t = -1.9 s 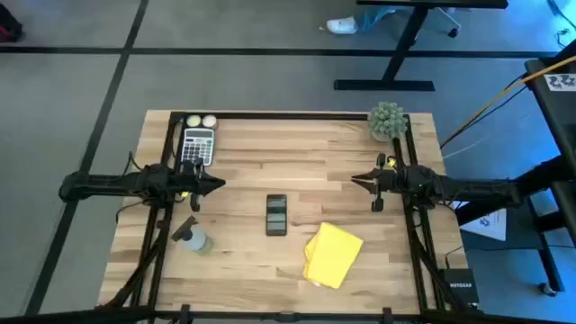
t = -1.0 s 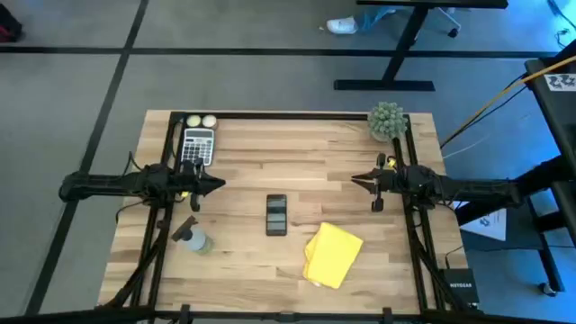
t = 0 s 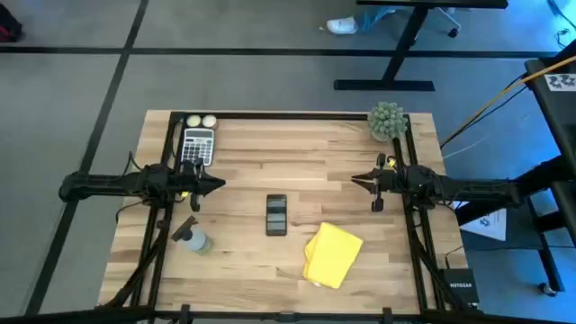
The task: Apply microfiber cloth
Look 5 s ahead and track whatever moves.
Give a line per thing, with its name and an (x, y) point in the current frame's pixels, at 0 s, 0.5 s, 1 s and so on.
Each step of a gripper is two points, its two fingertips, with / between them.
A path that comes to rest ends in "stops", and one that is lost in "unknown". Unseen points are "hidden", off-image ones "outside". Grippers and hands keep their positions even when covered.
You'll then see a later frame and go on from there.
left gripper: (225, 183)/(225, 182) (225, 183)/(225, 182) (225, 183)/(225, 182) (226, 175)/(226, 174) (239, 177)/(239, 176) (255, 188)/(255, 187) (261, 196)/(261, 194) (265, 205)/(265, 202) (269, 212)/(269, 208) (275, 214)/(275, 210) (278, 214)/(278, 210)
right gripper: (351, 180)/(351, 176) (351, 180)/(351, 176) (351, 180)/(351, 176) (353, 174)/(354, 170) (354, 169)/(355, 165) (345, 176)/(346, 172) (325, 194)/(325, 188) (306, 211)/(304, 203) (296, 216)/(294, 207) (288, 215)/(287, 204) (283, 217)/(282, 206)

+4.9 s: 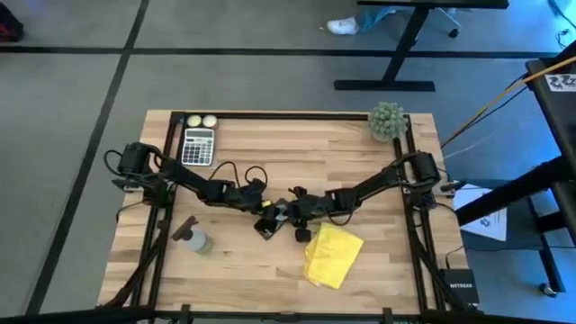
right gripper: (283, 216)/(281, 206) (287, 219)/(287, 208) (288, 219)/(288, 208) (289, 218)/(289, 208) (289, 218)/(289, 207) (290, 219)/(290, 209) (291, 222)/(291, 212) stops

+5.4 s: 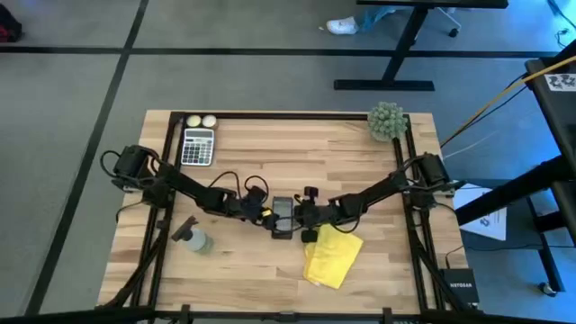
black smartphone: (283, 218) (283, 219) (283, 219) (283, 220) (285, 221) (297, 225) (297, 227) (298, 219) (300, 210) stops
left gripper: (277, 221)/(277, 216) (277, 222)/(277, 218) (276, 224)/(276, 220) (276, 224)/(276, 220) (277, 222)/(277, 219) (282, 223)/(282, 219) (284, 223)/(284, 219) (270, 207)/(268, 200) (250, 193)/(246, 182) (212, 206)/(217, 194) (183, 239)/(196, 227)
right gripper: (292, 222)/(292, 212) (297, 223)/(298, 215) (303, 224)/(304, 218) (298, 218)/(299, 213) (289, 220)/(289, 215) (290, 219)/(290, 214) (292, 221)/(292, 216) (294, 216)/(294, 212) (296, 210)/(296, 207) stops

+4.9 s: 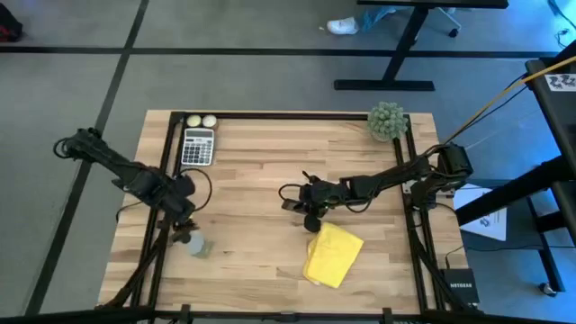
black smartphone: (301, 208) (301, 209) (301, 209) (301, 209) (301, 208) (299, 207) (292, 213) (280, 241) (279, 247) (280, 244) (269, 267)
spray bottle: (194, 241) (192, 244) (196, 249) (213, 256) (223, 254) (227, 253) (223, 256) (226, 258) (240, 266) stops
left gripper: (184, 237)/(196, 226) (182, 246)/(195, 230) (186, 258)/(197, 237) (205, 263)/(213, 242) (214, 257)/(220, 238) (213, 252)/(218, 235) (204, 252)/(209, 237) (219, 260)/(224, 244) (232, 263)/(234, 250) (227, 249)/(226, 238) (232, 259)/(233, 249)
right gripper: (297, 209)/(297, 205) (298, 210)/(298, 206) (298, 210)/(298, 206) (298, 210)/(298, 206) (298, 209)/(298, 205) (296, 208)/(296, 205) (288, 214)/(288, 210) (277, 243)/(277, 240) (275, 249)/(275, 245) (276, 246)/(276, 242) (265, 269)/(265, 265)

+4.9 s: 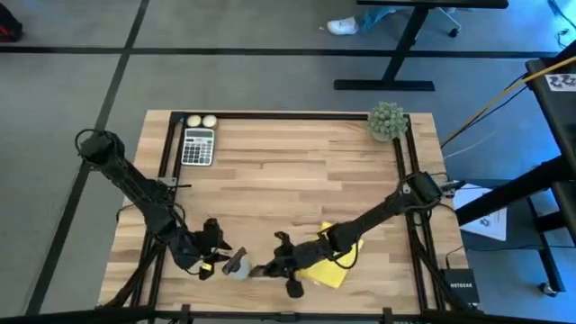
black smartphone: (269, 271) (271, 268) (271, 279) (264, 268) (272, 271) (276, 272) (285, 266) (292, 260) (289, 254) (289, 234) (304, 208)
spray bottle: (238, 266) (237, 270) (234, 272) (228, 274) (224, 280) (224, 280) (247, 273) (261, 265) (263, 262) (265, 254) (265, 254)
left gripper: (230, 258)/(232, 248) (235, 258)/(235, 247) (237, 257)/(236, 246) (234, 263)/(233, 252) (221, 262)/(221, 252) (215, 302)/(214, 283) (240, 288)/(240, 273) (248, 280)/(247, 271) (239, 283)/(240, 276) (239, 283)/(240, 275) (235, 241)/(235, 236)
right gripper: (265, 273)/(265, 269) (268, 270)/(268, 267) (268, 281)/(268, 277) (260, 270)/(260, 266) (268, 273)/(268, 269) (273, 274)/(273, 270) (282, 268)/(282, 264) (289, 262)/(289, 258) (285, 256)/(285, 252) (285, 236)/(285, 232) (301, 209)/(301, 205)

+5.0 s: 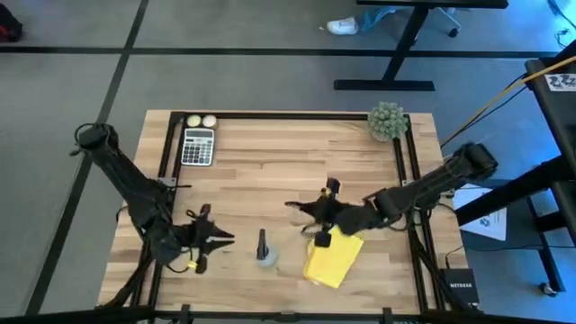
black smartphone: (304, 208) (303, 194) (289, 181) (285, 177) (284, 175) (282, 175) (280, 175) (289, 168) (299, 163) stops
left gripper: (235, 241)/(235, 236) (249, 221)/(248, 210) (263, 192)/(262, 178) (268, 181)/(268, 170) (272, 175)/(272, 169) (271, 173)/(271, 168) (269, 172)/(269, 168) (262, 178)/(263, 165) (253, 185)/(254, 162) (251, 185)/(252, 156) (253, 187)/(253, 157)
right gripper: (301, 209)/(301, 205) (297, 195)/(298, 191) (284, 182)/(284, 178) (279, 178)/(279, 174) (277, 177)/(277, 173) (279, 179)/(279, 175) (278, 179)/(278, 175) (288, 174)/(288, 170) (298, 170)/(298, 166) stops

